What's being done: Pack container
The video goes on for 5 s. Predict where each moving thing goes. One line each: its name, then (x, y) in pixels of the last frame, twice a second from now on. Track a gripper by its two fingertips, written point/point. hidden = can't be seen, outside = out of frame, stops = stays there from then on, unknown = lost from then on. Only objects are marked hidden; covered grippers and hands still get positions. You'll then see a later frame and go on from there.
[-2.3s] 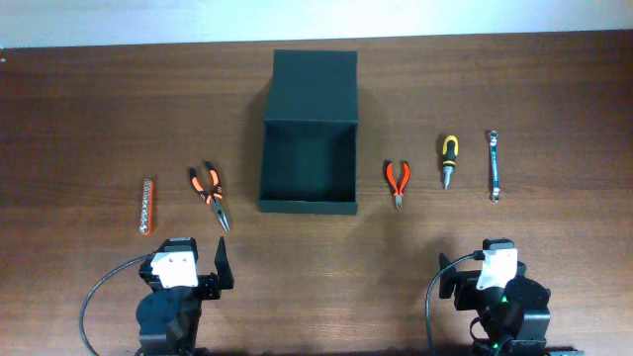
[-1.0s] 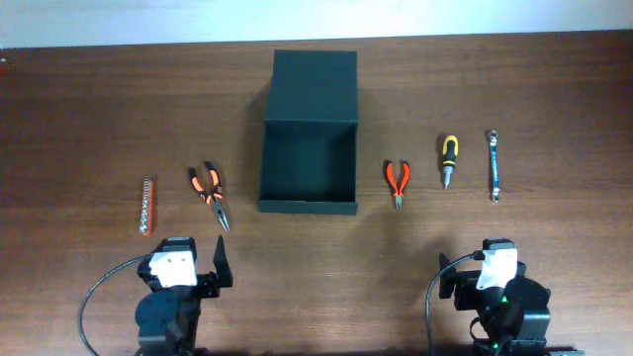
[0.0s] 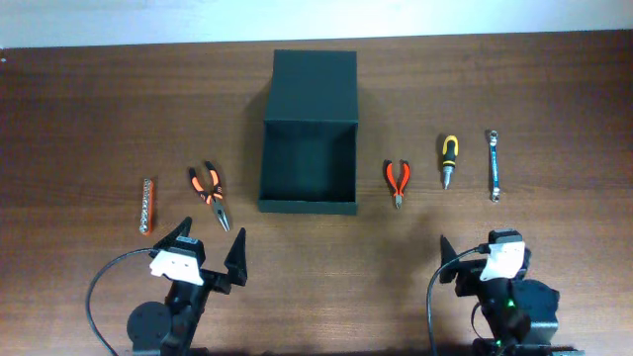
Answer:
silver wrench: (494, 166) (494, 166) (494, 166) (494, 166) (494, 166) (494, 166) (494, 166) (495, 166) (497, 169) (485, 146) (437, 103)
robot's left gripper: (192, 219)/(243, 231) (174, 185)/(226, 184) (178, 114)/(221, 110) (157, 121)/(205, 115) (143, 117)/(195, 121) (142, 119)/(193, 123) (144, 126)/(194, 129) stops
robot's right gripper: (444, 237)/(494, 231) (438, 218)/(487, 207) (453, 151)/(506, 143) (465, 136)/(515, 140) (491, 156)/(527, 164) (483, 179)/(510, 184) (486, 182)/(504, 185) (492, 175)/(501, 177) (496, 179)/(497, 179) (495, 167)/(495, 167) (423, 96)/(423, 96)

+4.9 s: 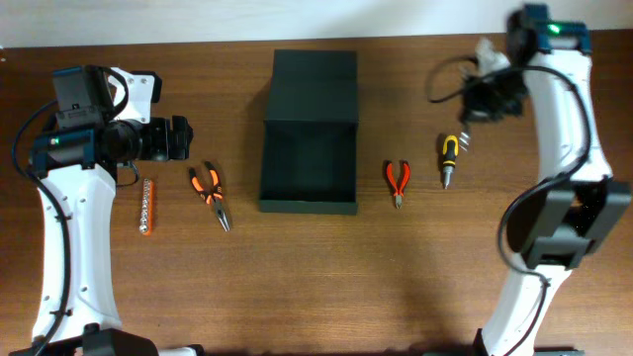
silver wrench: (469, 111) (333, 83) (311, 114) (310, 142) stops
robot's left gripper: (145, 128)/(194, 131) (145, 126)/(194, 129) (145, 126)/(194, 129) (144, 126)/(194, 129) (145, 127)/(194, 130) (144, 126)/(195, 130) (141, 117)/(193, 121) stops
robot's right gripper: (451, 111)/(452, 111) (323, 94)/(323, 94) (311, 128)/(311, 127) (322, 145)/(322, 145) (318, 137)/(318, 128) (327, 150)/(329, 142) (406, 69)/(424, 59) (452, 118)/(472, 123) (436, 156)/(454, 162) (437, 167)/(453, 171) (444, 166)/(447, 167)

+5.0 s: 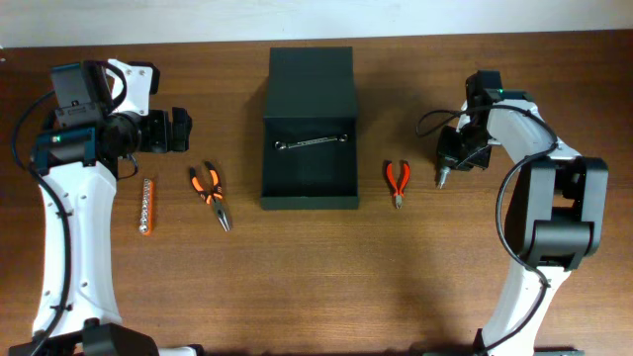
yellow and black screwdriver: (448, 161) (454, 150) (361, 111) (307, 150) (317, 153) stops
robot's right gripper: (444, 166)/(447, 167) (446, 150)/(450, 151) (328, 112)/(331, 109) (310, 158)/(310, 154) (319, 158)/(317, 145) (323, 172)/(322, 148) (349, 96)/(385, 60) (420, 140)/(450, 143) (392, 186)/(417, 188) (396, 187)/(419, 188) (397, 179)/(419, 181)

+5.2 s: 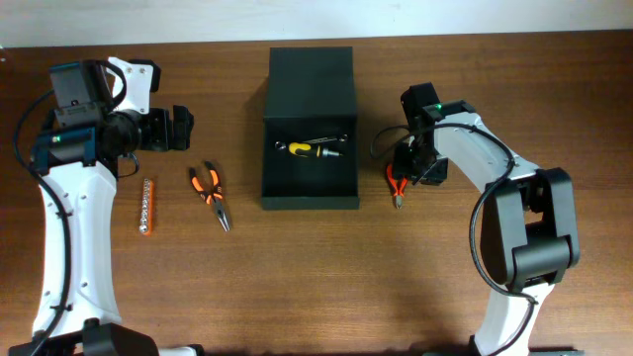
small red pliers: (398, 183) (398, 183) (397, 183) (396, 184) (405, 183) (429, 179) (374, 172) (320, 165) (314, 178) (312, 175) (310, 173)
robot's right gripper: (400, 177)/(421, 181) (401, 176)/(419, 180) (401, 177)/(419, 182) (397, 180)/(409, 184) (404, 183)/(406, 183) (436, 177)/(437, 177) (366, 101)/(366, 101) (306, 148)/(306, 148) (308, 170)/(308, 169) (307, 182)/(314, 143) (305, 141)/(319, 111)

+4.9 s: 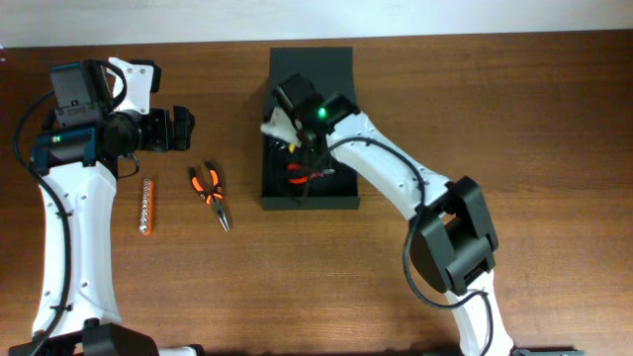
robot's left gripper: (145, 115)/(196, 120) (164, 152)/(200, 152) (194, 184)/(232, 174) (185, 190)/(228, 169) (192, 191)/(224, 168) (196, 190)/(228, 175) (200, 191)/(227, 179) (196, 196)/(230, 191) (201, 190)/(223, 188) stops
robot's right gripper: (308, 156)/(320, 125) (378, 61)/(404, 49) (486, 101)/(515, 111) (465, 141)/(509, 159) stops

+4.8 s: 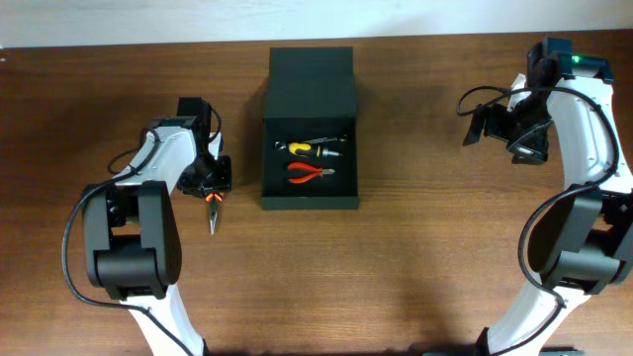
orange and black long-nose pliers: (214, 197) (213, 183) (212, 177) (212, 176) (212, 176) (212, 176) (212, 175) (211, 174) (212, 156) (236, 137) (303, 142)
robot's left gripper: (202, 190)/(223, 189) (200, 176)/(221, 175) (209, 172)/(209, 172) (197, 173)/(219, 167) (196, 181)/(222, 169) (203, 184)/(220, 176) (205, 183)/(217, 178) (204, 181)/(216, 178) (197, 158)/(210, 157) (237, 124)/(249, 134) (292, 144)/(295, 158)

